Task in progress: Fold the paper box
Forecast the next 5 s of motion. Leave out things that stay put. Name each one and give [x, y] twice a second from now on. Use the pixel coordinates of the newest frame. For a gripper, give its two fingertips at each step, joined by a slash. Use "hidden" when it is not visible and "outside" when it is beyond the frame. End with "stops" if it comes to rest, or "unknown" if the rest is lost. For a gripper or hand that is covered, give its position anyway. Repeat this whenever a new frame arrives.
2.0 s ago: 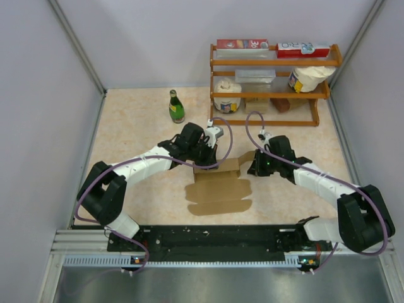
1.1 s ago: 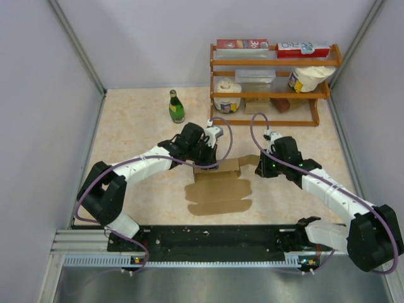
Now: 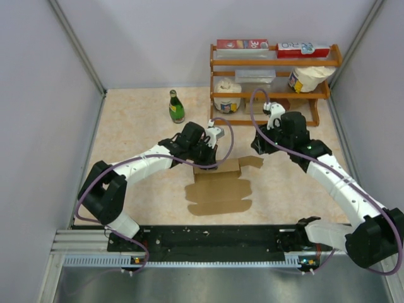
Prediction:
robot's right gripper: [252, 145]/[261, 142] [254, 152]/[263, 146] [253, 160]/[261, 154] [254, 161]/[259, 157] [256, 162]/[258, 160] [256, 164]/[257, 163] [255, 165]/[255, 164] [253, 167]/[253, 167] [253, 168]/[254, 168] [253, 170]/[253, 170] [254, 174]/[255, 173]

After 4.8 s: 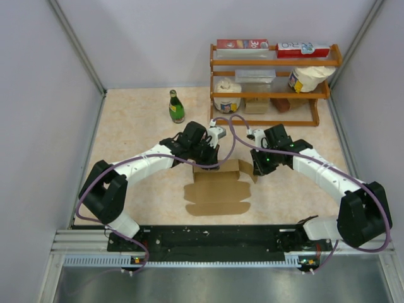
robot's right gripper: [254, 174]/[255, 173] [255, 174]/[255, 174] [251, 172]/[252, 172] [248, 177]/[248, 177] [244, 179]/[245, 178] [242, 182]/[244, 180] [240, 182]/[245, 179] [239, 170]/[248, 165] [261, 144]/[268, 144] [261, 166]/[261, 166] [248, 172]/[248, 172]

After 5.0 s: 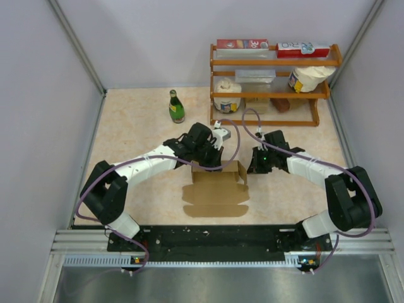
brown cardboard box: [216, 189] [216, 188] [216, 188] [216, 189] [215, 191] [213, 195] stops
robot's left gripper: [221, 170]/[221, 170] [224, 161]/[224, 161] [211, 149]/[211, 149] [200, 152]/[200, 152] [199, 164]/[199, 164] [200, 170]/[200, 170] [201, 176]/[201, 176] [195, 163]/[195, 163] [196, 155]/[196, 155] [199, 171]/[199, 171] [201, 174]/[201, 174]
robot's right gripper: [247, 172]/[247, 172] [243, 174]/[243, 174] [243, 174]/[243, 174] [242, 177]/[242, 177] [240, 178]/[240, 178] [236, 179]/[236, 179] [234, 181]/[234, 181] [234, 179]/[234, 179] [236, 180]/[236, 180] [236, 177]/[236, 177] [233, 176]/[233, 176]

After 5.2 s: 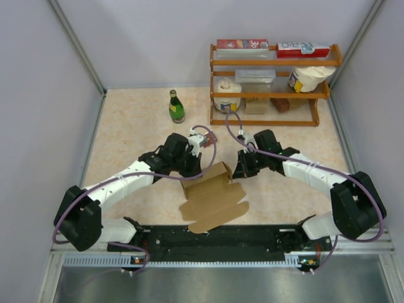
robot's left gripper: [202, 175]/[202, 175] [204, 175]/[204, 175] [204, 175]/[204, 175] [204, 175]/[204, 175] [204, 175]/[204, 175] [204, 176]/[204, 176] [205, 176]/[205, 176] [206, 175]/[206, 175] [204, 172]/[204, 172] [192, 163]/[194, 164] [182, 171]/[185, 172]
robot's right gripper: [232, 177]/[232, 177] [230, 175]/[231, 174] [228, 171]/[229, 170] [227, 176]/[229, 174] [225, 184]/[230, 179] [221, 184]/[227, 178] [220, 184]/[226, 177] [217, 181]/[223, 174] stops

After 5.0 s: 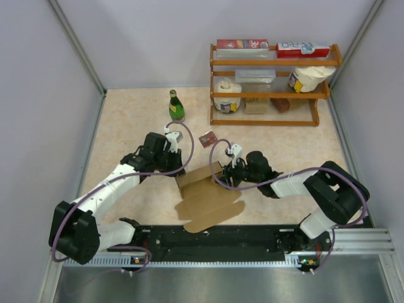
robot's left gripper: [183, 172]/[185, 173] [186, 175]/[188, 175] [189, 175]/[191, 176] [192, 177]/[193, 177] [194, 178]/[195, 178] [195, 177]/[196, 178] [195, 178]/[196, 178] [190, 173]/[192, 173] [178, 158]/[182, 159] [181, 151]/[192, 155] [193, 159]/[209, 174]
robot's right gripper: [215, 180]/[221, 173] [214, 179]/[218, 174] [213, 174]/[216, 171] [213, 171]/[215, 169] [214, 168]/[215, 167] [214, 168]/[215, 167] [212, 170]/[218, 166] [221, 174]/[227, 168] [234, 178]/[242, 176] [236, 175]/[246, 174] [239, 171]/[250, 172]

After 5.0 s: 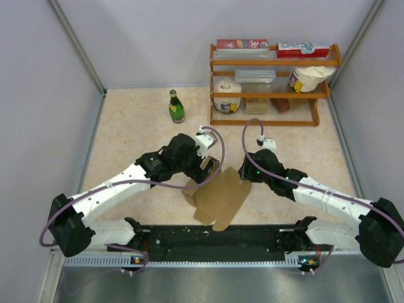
brown cardboard box: [215, 193] [215, 193] [215, 193] [215, 193] [215, 193] [215, 193] [220, 195] [225, 196] [225, 196] [223, 194] [222, 193]
robot's left gripper: [193, 160]/[209, 174] [197, 167]/[212, 183] [200, 172]/[210, 188] [202, 173]/[208, 185] [204, 176]/[206, 180] [204, 176]/[204, 176] [202, 175]/[202, 175] [199, 173]/[199, 173] [201, 181]/[201, 181] [198, 180]/[198, 180] [197, 180]/[197, 180]
robot's right gripper: [240, 171]/[251, 172] [247, 168]/[258, 170] [248, 169]/[258, 171] [248, 170]/[259, 172] [249, 172]/[260, 174] [249, 172]/[260, 174] [251, 167]/[262, 168] [247, 145]/[259, 145] [223, 133]/[236, 132] [216, 133]/[226, 134] [213, 138]/[221, 138]

